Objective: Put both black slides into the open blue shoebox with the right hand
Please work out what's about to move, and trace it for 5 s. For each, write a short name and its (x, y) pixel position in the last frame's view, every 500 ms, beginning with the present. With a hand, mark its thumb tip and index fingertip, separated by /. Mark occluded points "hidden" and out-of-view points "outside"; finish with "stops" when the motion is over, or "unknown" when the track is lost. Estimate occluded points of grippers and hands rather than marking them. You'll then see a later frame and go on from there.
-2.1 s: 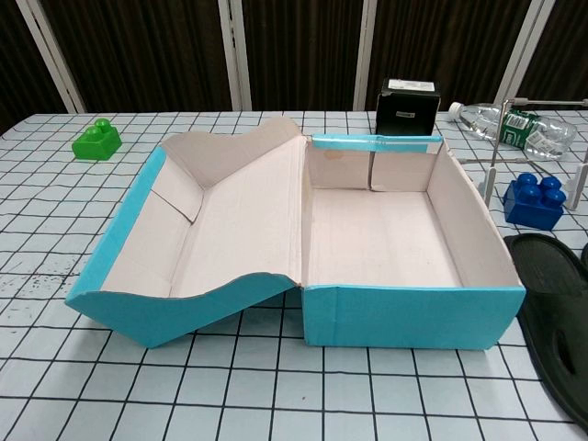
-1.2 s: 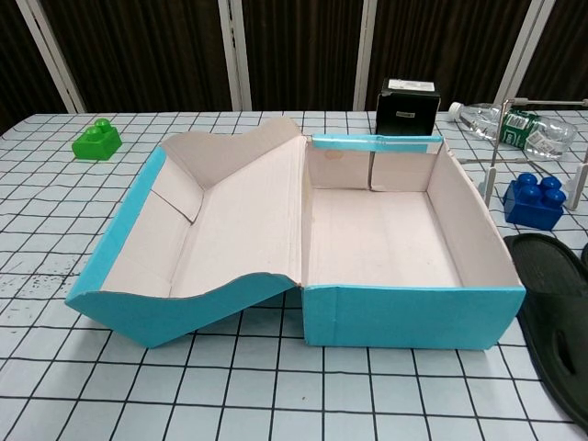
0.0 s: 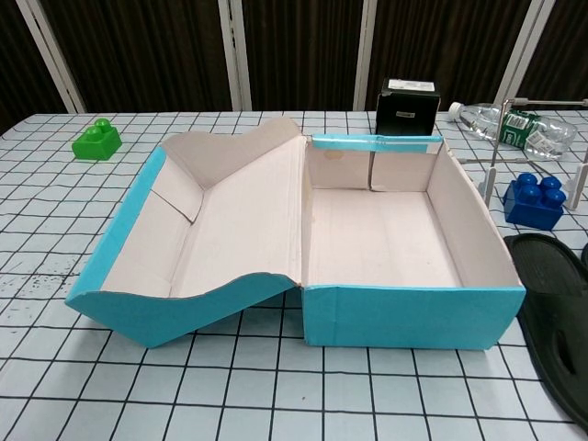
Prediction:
black slide sandal: (568, 322) (568, 322) (568, 323) (569, 327) (570, 326) (567, 324) (563, 322) (576, 276) (566, 179) (465, 135) (382, 137)
robot hand with orange thumb tip: outside outside (586, 347)/(569, 280) (586, 360)/(559, 299) (586, 363)/(543, 294) (586, 364)/(537, 293) (586, 367)/(534, 292) (586, 322)/(551, 251) (585, 220)/(544, 135) (487, 150)/(449, 70) (394, 137)/(374, 68)

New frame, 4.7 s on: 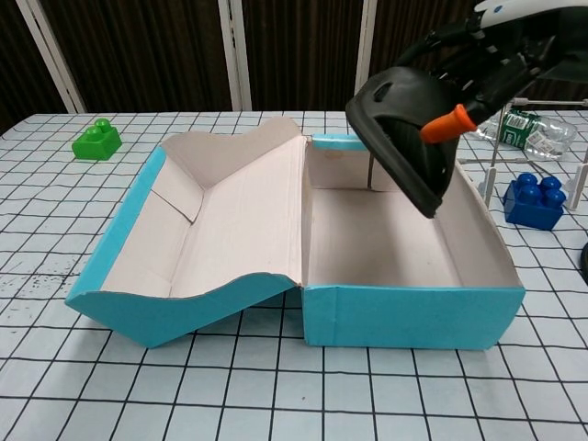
black slide sandal: (406, 136) (366, 138) (355, 165) (345, 180) (345, 194) (348, 210) (349, 220) (351, 226) (356, 230) stops
robot hand with orange thumb tip: (422, 136)/(394, 66) (375, 138)/(360, 70) (368, 164)/(352, 102) (357, 175)/(344, 123) (355, 189)/(344, 141) (358, 209)/(347, 158) (358, 231)/(352, 174) (359, 252)/(359, 188) (361, 267)/(362, 198) (362, 275)/(361, 203) (364, 280)/(361, 205)

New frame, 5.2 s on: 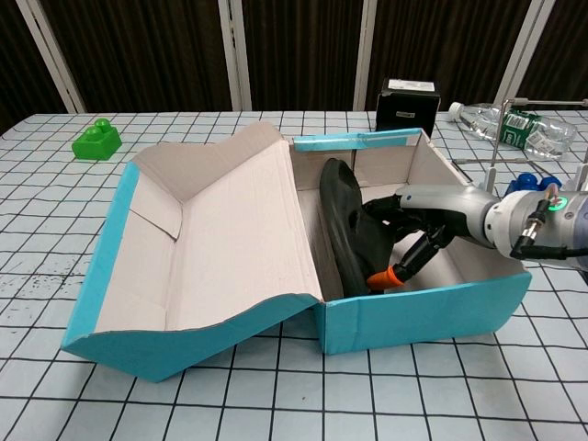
black slide sandal: (356, 232) (358, 211) (361, 209) (357, 211) (349, 211) stops
robot hand with orange thumb tip: (367, 283)/(362, 208) (372, 255)/(376, 192) (374, 252)/(378, 188) (370, 244)/(373, 175) (392, 217)/(390, 142) (459, 166)/(453, 90) outside outside outside outside outside

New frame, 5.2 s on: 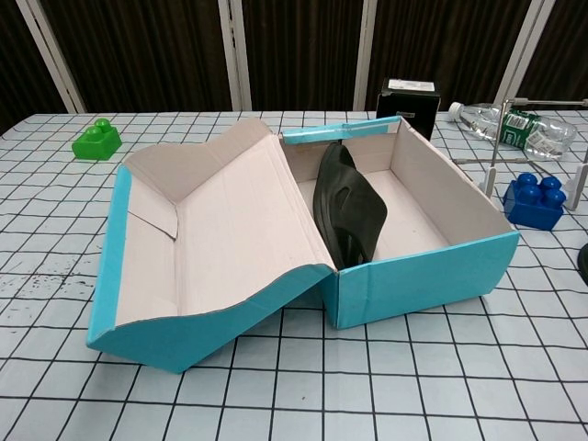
black slide sandal: (584, 265) (586, 265) (584, 267) (583, 267) (582, 256) (581, 227) (568, 193) (522, 158) (432, 131) (390, 131) (387, 138)
robot hand with orange thumb tip: outside outside outside outside outside outside outside (548, 139)/(508, 93) (456, 111)/(429, 55) (411, 116)/(397, 52) (405, 126)/(392, 64)

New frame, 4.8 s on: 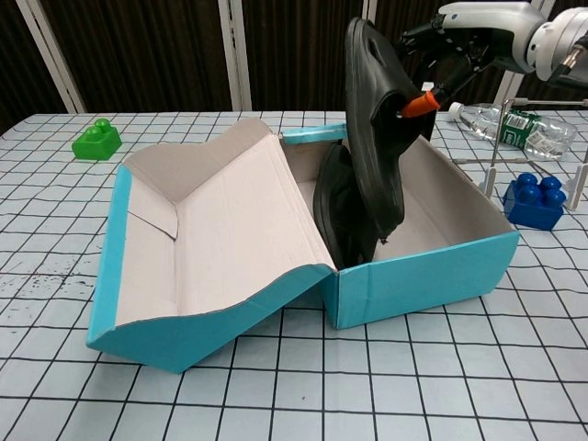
black slide sandal: (349, 211) (349, 211) (351, 216) (356, 220) (357, 223) (363, 224) (367, 228) (367, 229) (367, 219) (371, 214) (381, 221)
black slide sandal: (383, 126) (391, 152) (385, 171) (376, 181) (374, 192) (387, 204) (395, 214) (398, 214) (400, 202) (409, 197) (424, 206)
open blue shoebox: (294, 236) (294, 236) (293, 240) (289, 243) (285, 247) (290, 247) (300, 254) (305, 255) (311, 239) (319, 234) (335, 240)
robot hand with orange thumb tip: (401, 113)/(390, 50) (409, 141)/(395, 81) (403, 160)/(384, 97) (392, 169)/(376, 108) (384, 180)/(369, 122) (395, 199)/(378, 142) (407, 218)/(383, 158) (408, 213)/(380, 157) (411, 189)/(387, 141) (418, 172)/(392, 127) (434, 174)/(399, 135)

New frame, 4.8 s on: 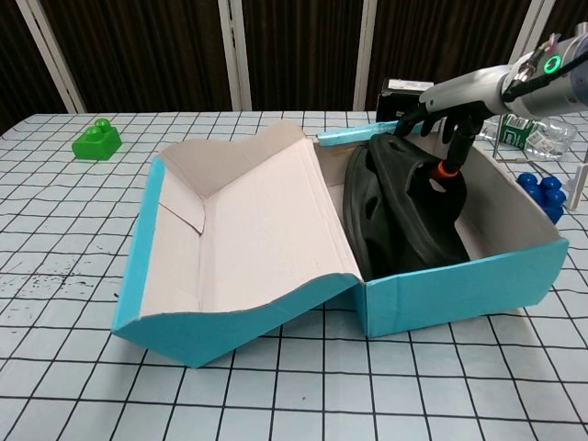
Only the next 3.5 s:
black slide sandal: (379, 220) (385, 223) (424, 205) (422, 227) (413, 237) stops
black slide sandal: (421, 204) (429, 209) (471, 182) (460, 210) (458, 226) (462, 228) stops
open blue shoebox: (334, 239) (339, 242) (382, 221) (382, 243) (375, 266) stops
blue toy block: (534, 202) (534, 202) hidden hidden (548, 203) stops
metal wire rack: (533, 154) (533, 154) (554, 155) stops
robot hand with orange thumb tip: (430, 174)/(396, 134) (442, 175)/(405, 138) (479, 138)/(442, 104) (483, 186)/(437, 141) (479, 209)/(422, 153) (517, 184)/(452, 132) (514, 131)/(481, 110) outside

